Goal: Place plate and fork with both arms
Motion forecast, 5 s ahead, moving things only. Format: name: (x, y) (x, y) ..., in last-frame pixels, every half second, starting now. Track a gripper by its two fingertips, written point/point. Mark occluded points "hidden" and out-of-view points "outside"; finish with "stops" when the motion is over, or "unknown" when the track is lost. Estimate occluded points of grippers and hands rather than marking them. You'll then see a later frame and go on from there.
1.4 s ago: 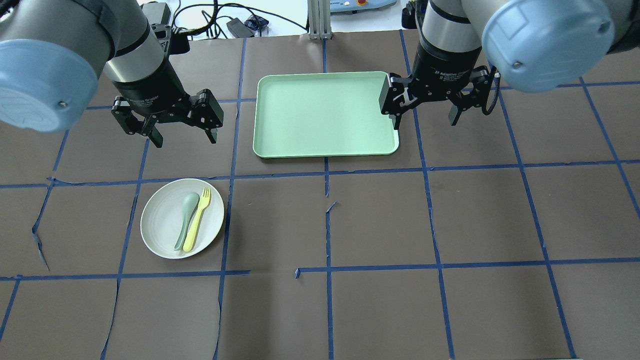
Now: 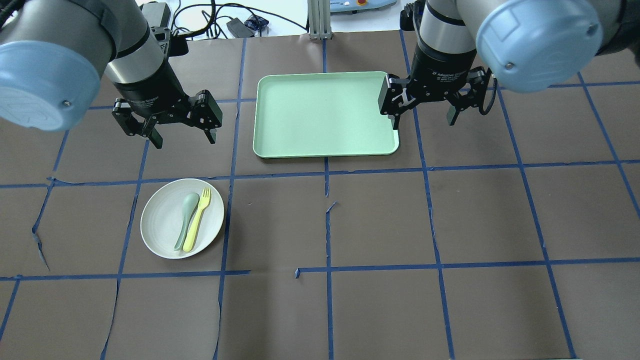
white plate: (182, 218) (182, 218) (182, 218) (182, 218) (182, 218) (182, 218) (182, 218) (180, 213) (175, 202) (171, 189) (217, 152)
yellow fork: (197, 220) (197, 220) (197, 220) (197, 220) (197, 220) (197, 220) (197, 220) (195, 215) (191, 203) (187, 188) (232, 151)
pale green spoon: (187, 218) (187, 218) (187, 218) (187, 218) (187, 218) (187, 218) (187, 218) (185, 213) (180, 203) (176, 189) (221, 153)
robot's left gripper: (164, 145)/(212, 140) (167, 146)/(215, 141) (160, 148)/(208, 142) (124, 161)/(168, 154) (104, 189)/(141, 184) (122, 208)/(151, 203) (135, 218)/(158, 214) (148, 219)/(150, 218) (139, 209)/(141, 209) (134, 197)/(135, 197) (166, 158)/(168, 158)

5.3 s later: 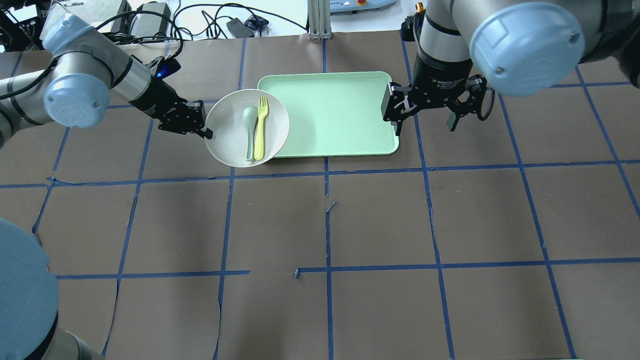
white plate: (247, 128) (282, 112) (310, 104) (322, 111) (326, 110) stops
yellow fork: (261, 128) (295, 113) (321, 105) (333, 112) stops
pale green spoon: (250, 130) (284, 116) (310, 109) (322, 116) stops
robot's left gripper: (208, 138)/(209, 138) (252, 116)/(254, 116) (276, 113)/(277, 112) (287, 119)/(289, 118) (293, 119)/(295, 118) (270, 105)/(294, 99) (215, 106)/(249, 103) (184, 117)/(222, 117) (185, 128)/(222, 128) (186, 133)/(224, 133) (188, 135)/(224, 135)
robot's right gripper: (399, 132)/(448, 128) (400, 131)/(449, 128) (400, 132)/(448, 128) (400, 131)/(449, 128) (399, 131)/(448, 128) (395, 123)/(444, 119) (384, 105)/(429, 104) (367, 94)/(396, 96) (344, 99)/(362, 101) (338, 106)/(354, 108) (336, 113)/(352, 115)

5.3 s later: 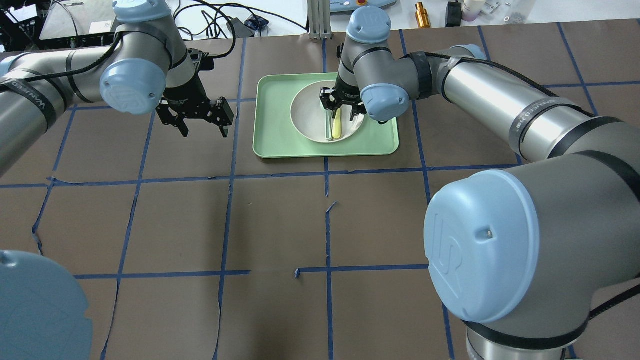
yellow fork: (338, 113) (338, 113) (338, 113) (342, 111) (344, 100) (354, 97) (369, 101) (372, 107) (367, 116) stops
robot's left gripper: (188, 135)/(225, 135) (189, 137)/(225, 136) (190, 136)/(226, 136) (190, 137)/(226, 137) (189, 136)/(225, 136) (188, 135)/(225, 135) (186, 134)/(222, 133) (185, 134)/(221, 133) (184, 133)/(220, 133) (175, 127)/(215, 127) (157, 134)/(203, 133)
robot's right gripper: (336, 115)/(352, 118) (336, 117)/(352, 119) (335, 118)/(353, 121) (339, 119)/(350, 120) (342, 112)/(345, 112) (355, 93)/(358, 94) (371, 109)/(374, 109) (371, 116)/(375, 117) (366, 110)/(394, 112) (391, 102)/(429, 101) (404, 98)/(451, 96)

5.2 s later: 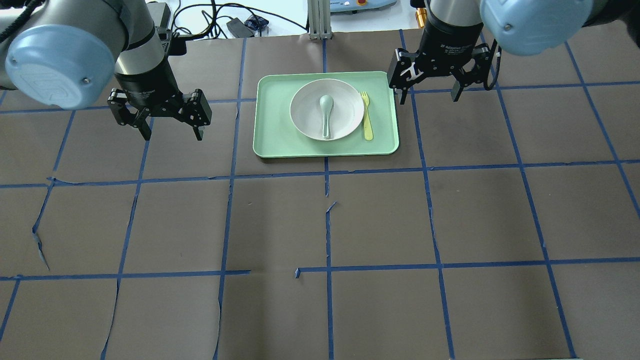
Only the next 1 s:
robot's right gripper: (404, 101)/(452, 99) (403, 110)/(453, 109) (403, 116)/(452, 114)

